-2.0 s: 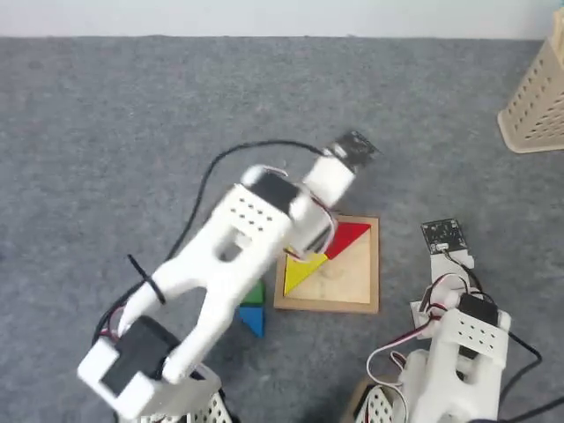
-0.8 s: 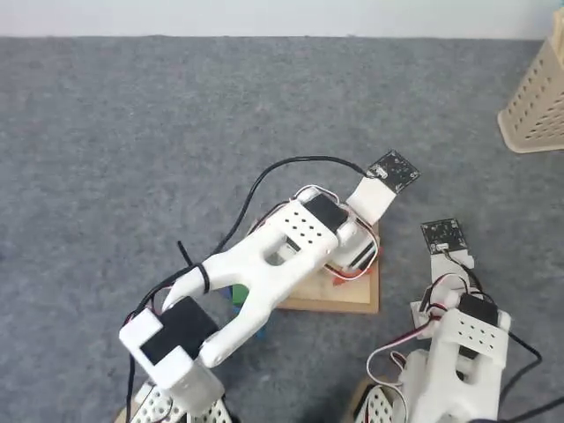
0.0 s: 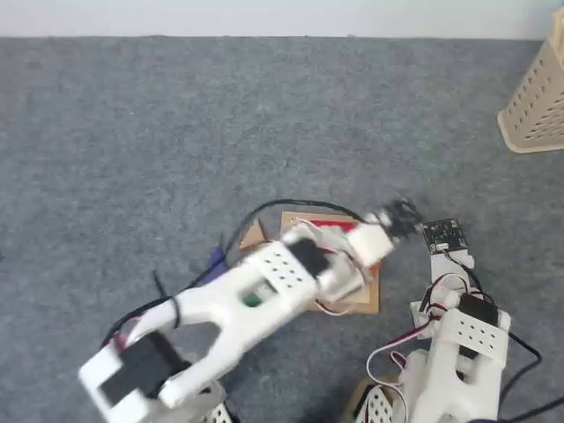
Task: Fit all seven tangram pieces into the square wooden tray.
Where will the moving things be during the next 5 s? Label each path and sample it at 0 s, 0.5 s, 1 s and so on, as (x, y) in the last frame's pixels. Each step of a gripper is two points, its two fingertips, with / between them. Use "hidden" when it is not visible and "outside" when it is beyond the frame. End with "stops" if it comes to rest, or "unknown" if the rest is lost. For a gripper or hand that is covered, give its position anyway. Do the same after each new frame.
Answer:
left gripper: (339, 272)/(348, 284) (354, 278)/(362, 287) (356, 277)/(364, 286) (358, 276)/(366, 286) (356, 258)/(365, 269) (356, 258)/(365, 268) (357, 261)/(366, 271) (356, 258)/(365, 268) (355, 264)/(364, 273) (306, 267)/(317, 275) (187, 260)/(201, 263)
right gripper: (426, 312)/(439, 310) (426, 312)/(439, 310) (426, 312)/(439, 310) (426, 312)/(439, 310) (426, 312)/(439, 310) (426, 312)/(439, 310) (426, 312)/(439, 310) (426, 312)/(439, 310) (426, 312)/(439, 310) (420, 304)/(432, 301) (405, 282)/(416, 279)

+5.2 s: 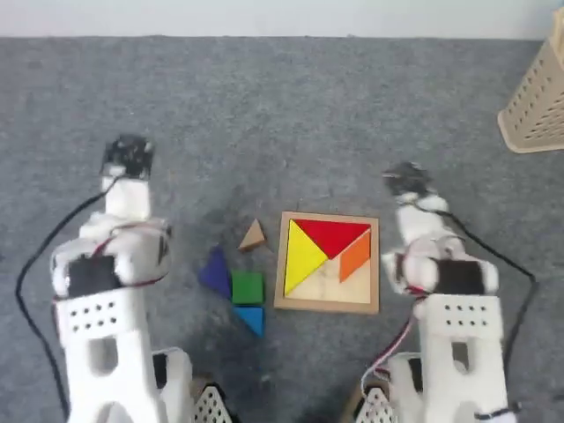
orange parallelogram: (355, 256) (355, 256) (354, 259) (347, 269) (337, 276) (328, 283) (322, 285) (317, 288) stops
left gripper: (139, 257)/(155, 258) (138, 262)/(153, 261) (139, 260)/(154, 257) (139, 261)/(154, 258) (139, 261)/(154, 258) (140, 260)/(155, 258) (142, 257)/(157, 255) (144, 254)/(159, 253) (175, 246)/(191, 248) (221, 234)/(239, 241) (241, 232)/(262, 240)
right gripper: (398, 274)/(410, 270) (354, 251)/(364, 246) (349, 247)/(359, 243) (341, 260)/(350, 255) (335, 271)/(344, 266) (334, 279)/(343, 273) (354, 274)/(364, 270) (374, 270)/(385, 267) (402, 293)/(413, 290) (415, 309)/(426, 307) (415, 310)/(426, 308)

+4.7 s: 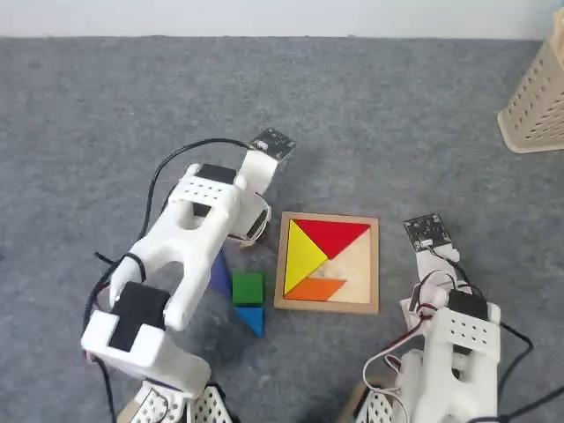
left gripper: (238, 230)/(257, 238) (244, 233)/(265, 242) (243, 233)/(265, 243) (238, 231)/(257, 240) (261, 237)/(274, 247) (302, 248)/(310, 262) (327, 257)/(333, 273) (327, 257)/(333, 272) (324, 254)/(331, 269) (327, 258)/(333, 274) (330, 263)/(335, 278)
right gripper: (415, 310)/(426, 308) (415, 310)/(426, 308) (415, 310)/(426, 308) (415, 310)/(426, 308) (415, 310)/(426, 308) (415, 310)/(426, 308) (416, 311)/(427, 308) (425, 313)/(437, 312) (439, 317)/(451, 318) stops

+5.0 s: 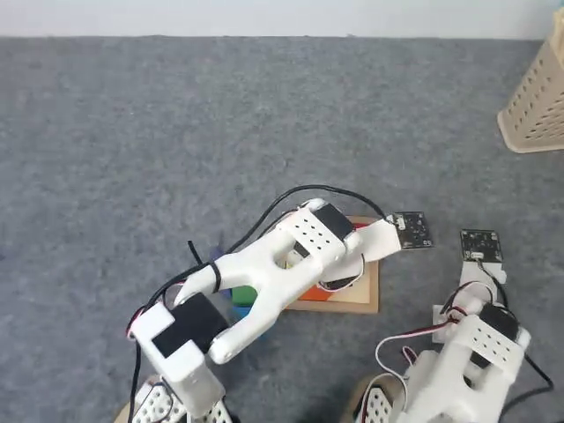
left gripper: (330, 263)/(335, 278) (326, 256)/(332, 270) (323, 249)/(330, 262) (327, 248)/(337, 259) (330, 257)/(339, 269) (313, 242)/(324, 252) (210, 219)/(224, 225) (122, 244)/(137, 241) (69, 265)/(83, 257) (53, 271)/(66, 261) (53, 267)/(69, 256)
right gripper: (442, 318)/(455, 319) (442, 318)/(455, 319) (442, 318)/(455, 319) (442, 318)/(455, 319) (442, 318)/(455, 319) (442, 318)/(455, 319) (438, 316)/(451, 317) (391, 289)/(401, 285) (268, 271)/(277, 263) (224, 286)/(231, 277) (223, 281)/(231, 272)

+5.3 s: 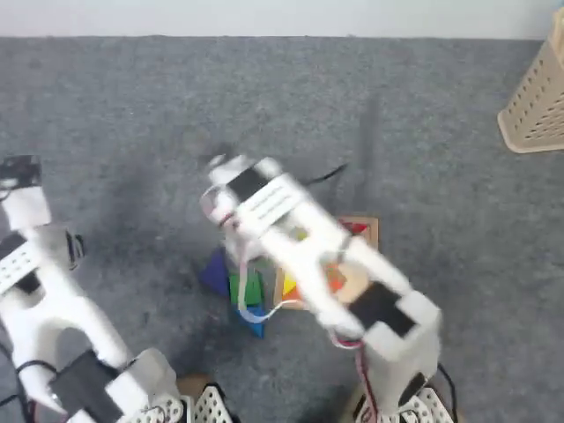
orange parallelogram: (315, 289) (315, 289) (315, 289) (314, 286) (313, 271) (309, 253) stops
small tan triangle: (327, 273) (327, 273) (327, 273) (326, 270) (321, 253) (319, 236) stops
square wooden tray: (328, 263) (328, 263) (328, 263) (327, 259) (322, 243) (320, 227) stops
left gripper: (62, 258)/(83, 247) (145, 252)/(175, 251) (197, 243)/(235, 248) (140, 224)/(179, 220) (137, 223)/(175, 218) (148, 227)/(186, 224) (199, 249)/(237, 258) (221, 266)/(259, 278) (224, 277)/(265, 294) (229, 283)/(275, 301) (227, 276)/(270, 293)
right gripper: (240, 254)/(248, 246) (330, 269)/(340, 263) (394, 281)/(405, 277) (362, 274)/(373, 270) (358, 249)/(370, 248) (360, 234)/(371, 232) (389, 242)/(400, 241) (413, 284)/(425, 283) (418, 294)/(430, 293) stops

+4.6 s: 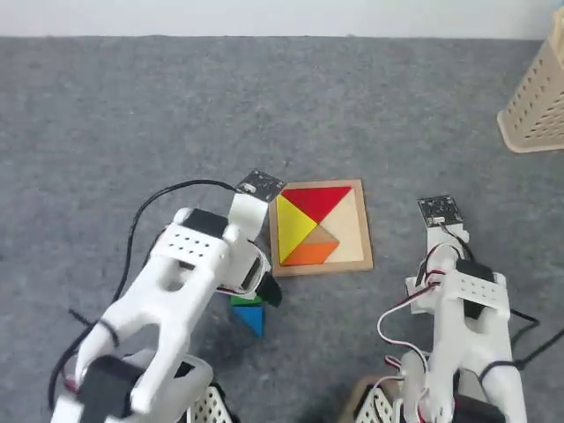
green square: (246, 289) (241, 283) (237, 278) (234, 271) (234, 265) (233, 266) hidden hidden hidden (233, 263) (234, 259)
left gripper: (230, 284)/(278, 302) (227, 275)/(268, 291) (223, 266)/(258, 279) (220, 254)/(248, 265) (220, 238)/(244, 247) (219, 248)/(246, 261) (218, 256)/(246, 272) (218, 253)/(243, 269) (217, 255)/(243, 272) (218, 258)/(246, 277) (219, 253)/(246, 271)

